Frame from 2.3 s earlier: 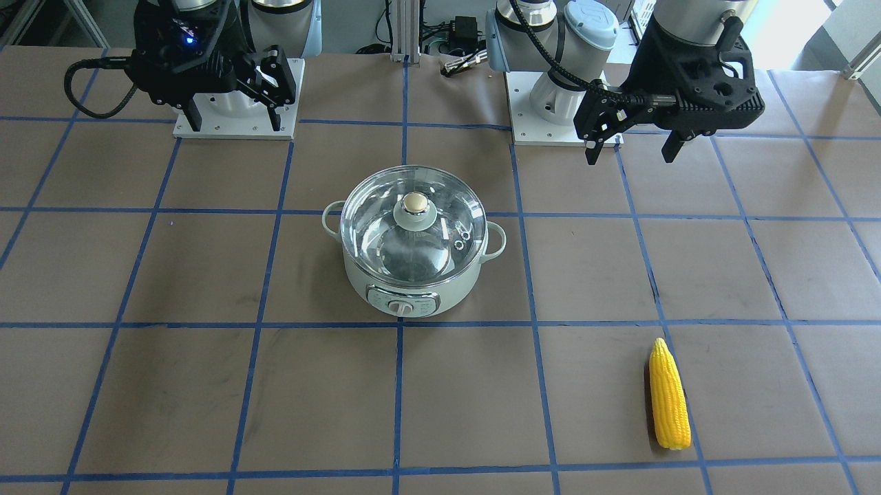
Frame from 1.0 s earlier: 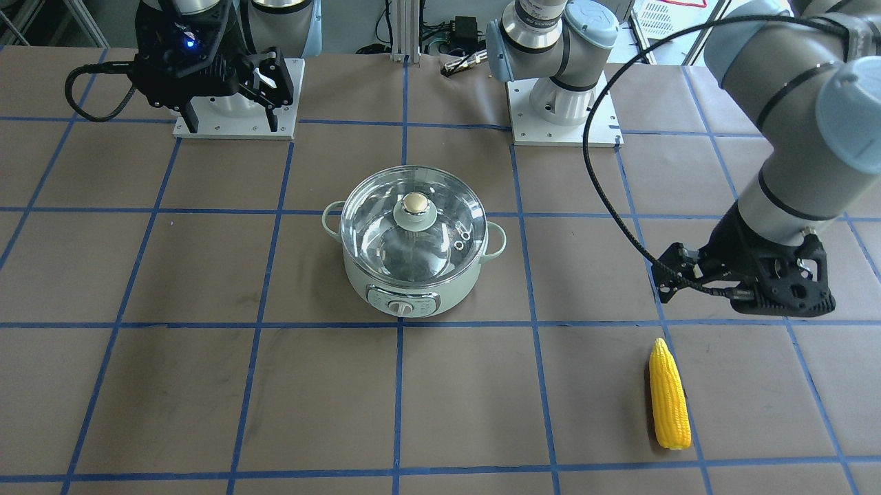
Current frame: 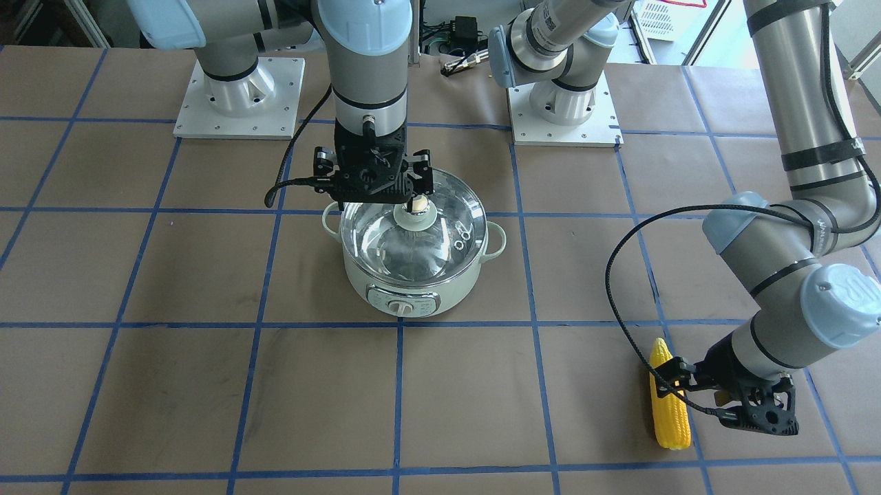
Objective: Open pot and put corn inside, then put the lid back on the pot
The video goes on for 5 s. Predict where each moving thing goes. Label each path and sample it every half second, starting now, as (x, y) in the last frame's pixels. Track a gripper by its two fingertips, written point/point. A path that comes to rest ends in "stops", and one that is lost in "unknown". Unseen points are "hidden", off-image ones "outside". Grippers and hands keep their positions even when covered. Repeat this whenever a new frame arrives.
glass pot lid with knob: (413, 221) (413, 221) (413, 222) (412, 223) (412, 225) (385, 221) (313, 208) (253, 198) (244, 196) (234, 194) (227, 193)
yellow corn cob: (669, 395) (669, 395) (667, 390) (659, 373) (651, 357) (621, 331) (555, 291) (496, 256) (471, 248) (446, 240) (428, 236)
robot's left gripper: (713, 401)/(660, 393) (696, 405)/(645, 396) (680, 405)/(644, 399) (672, 394)/(649, 392) (664, 376)/(643, 375) (635, 343)/(615, 344) (585, 303)/(563, 303) (488, 257)/(467, 257) (440, 225)/(420, 224) stops
robot's right gripper: (405, 210)/(343, 208) (435, 211)/(378, 209) (436, 209)/(382, 206) (437, 210)/(388, 207) (428, 214)/(400, 213) (424, 210)/(394, 208) (365, 189)/(331, 187) (260, 171)/(223, 168) (242, 168)/(204, 165) stops

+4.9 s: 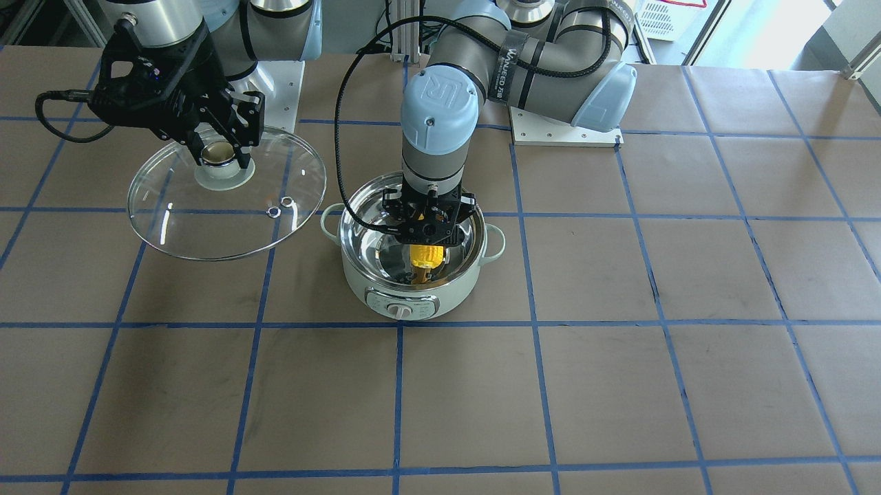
glass pot lid with knob: (227, 193) (227, 193) (258, 199) (297, 208) (336, 216) (372, 223) (402, 229) (406, 228) (410, 227) stops
yellow corn cob: (427, 234) (432, 244) (427, 246) (419, 246) (410, 246) stops
robot's left gripper: (436, 226)/(418, 225) (448, 225)/(405, 223) (462, 223)/(408, 220) (546, 241)/(484, 241) (649, 237)/(581, 240) (715, 226)/(648, 234) (723, 205)/(655, 215) (717, 204)/(648, 212) (665, 202)/(594, 204) (657, 200)/(586, 200) (656, 199)/(585, 199)
robot's right gripper: (244, 166)/(206, 163) (244, 166)/(206, 163) (244, 166)/(206, 163) (255, 168)/(217, 165) (346, 188)/(312, 185) (405, 215)/(374, 210) (419, 224)/(388, 220) (425, 220)/(395, 216) (425, 219)/(395, 216) stops

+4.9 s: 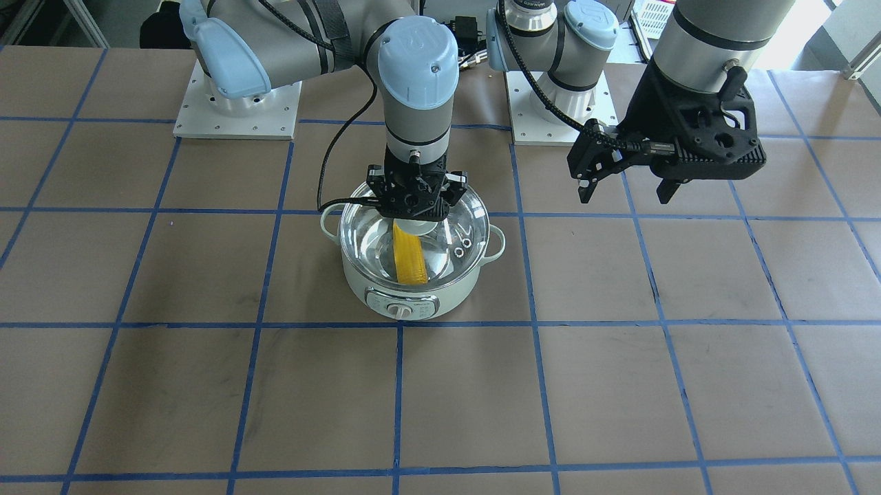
robot's right gripper: (431, 216)/(402, 213) (429, 215)/(400, 213) (428, 215)/(399, 213) (428, 214)/(400, 212) (428, 214)/(400, 212) (429, 214)/(399, 212) (432, 214)/(396, 211) (425, 204)/(379, 201) (335, 169)/(267, 166) (225, 148)/(150, 143) (222, 144)/(146, 139)

